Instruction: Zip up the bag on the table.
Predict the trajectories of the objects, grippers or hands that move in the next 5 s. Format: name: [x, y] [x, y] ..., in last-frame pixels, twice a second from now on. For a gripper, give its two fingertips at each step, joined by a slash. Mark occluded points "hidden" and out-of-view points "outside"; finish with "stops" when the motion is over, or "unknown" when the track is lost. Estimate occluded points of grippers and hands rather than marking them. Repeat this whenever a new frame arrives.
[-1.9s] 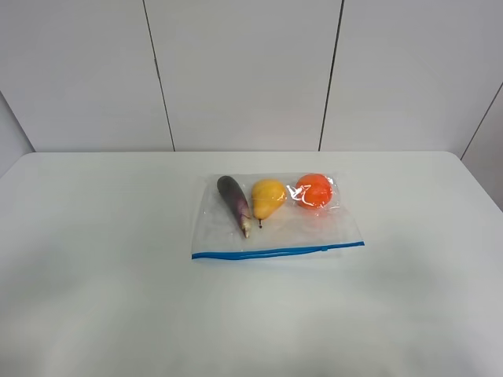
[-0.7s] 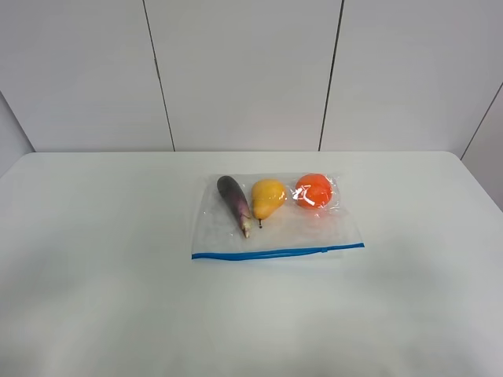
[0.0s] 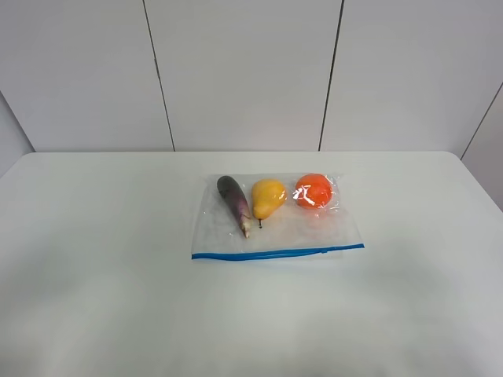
clear zip bag with produce: [275, 216] [275, 216] [275, 216] [275, 216] [275, 216] [275, 216] [275, 216] [270, 215] [269, 215] [267, 206] [266, 196]
right gripper: outside outside outside [389, 149]/[433, 160] [357, 202]/[394, 217] [344, 220]/[378, 237] [333, 236]/[362, 254] [343, 242]/[346, 245] [341, 241]/[343, 244] [336, 218]/[338, 221] [331, 194]/[333, 198]

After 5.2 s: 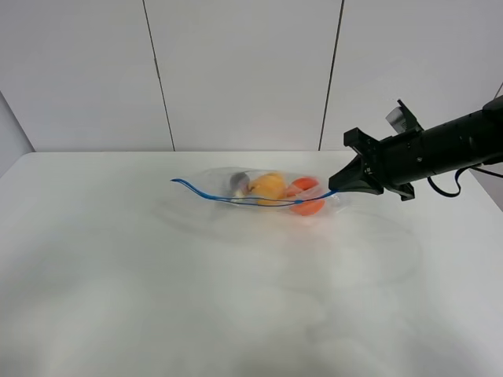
left gripper: outside outside outside [58, 136]/[56, 147] [71, 138]/[68, 149] [170, 158]/[167, 170] [241, 177]/[240, 190] [275, 189]/[277, 203] [298, 199]/[302, 214] [298, 199]/[302, 213] [297, 204]/[300, 212]

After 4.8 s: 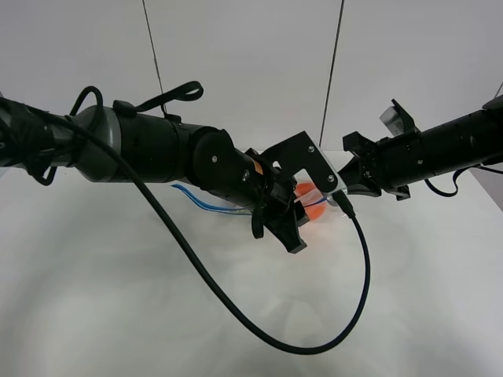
left gripper: [297, 203]/[300, 214] [297, 206]/[299, 210] [296, 207]/[298, 210] [272, 201]/[273, 204] [235, 193]/[236, 196] [206, 187]/[207, 190] [190, 182]/[191, 186] [177, 180]/[178, 183] [171, 180]/[172, 183] [169, 178]/[167, 185] [150, 174]/[135, 190]

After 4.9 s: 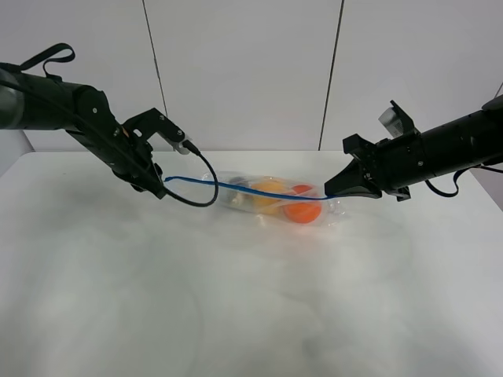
left gripper: [161, 171]/[147, 189] [94, 191]/[74, 197] [57, 196]/[33, 198] [49, 167]/[25, 171] outside outside outside outside outside outside outside

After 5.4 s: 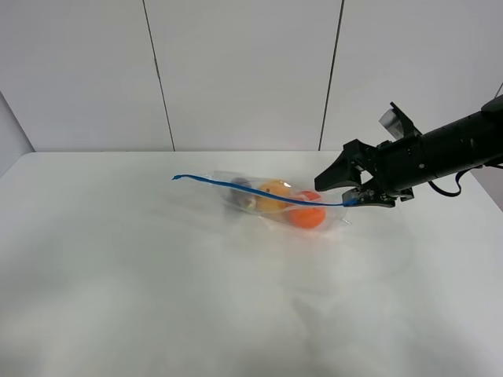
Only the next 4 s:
clear zip bag with produce: [270, 200] [267, 204] [256, 244] stops
right gripper: [316, 188]/[343, 203] [349, 205]/[384, 208] [429, 200]/[481, 194] outside outside outside outside outside outside

